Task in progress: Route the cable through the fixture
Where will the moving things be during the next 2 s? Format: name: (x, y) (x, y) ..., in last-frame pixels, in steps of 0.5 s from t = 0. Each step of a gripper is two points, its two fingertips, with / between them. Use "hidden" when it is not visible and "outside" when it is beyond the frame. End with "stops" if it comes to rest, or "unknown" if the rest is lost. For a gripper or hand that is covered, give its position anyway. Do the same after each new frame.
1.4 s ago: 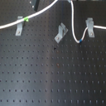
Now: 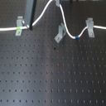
white cable: (54, 19) (55, 20) (55, 22) (56, 25) (56, 27)
robot gripper: (58, 6)/(57, 3) (59, 8)/(58, 5) (59, 11)/(58, 9) (57, 20)/(57, 17) (56, 26)/(56, 23)

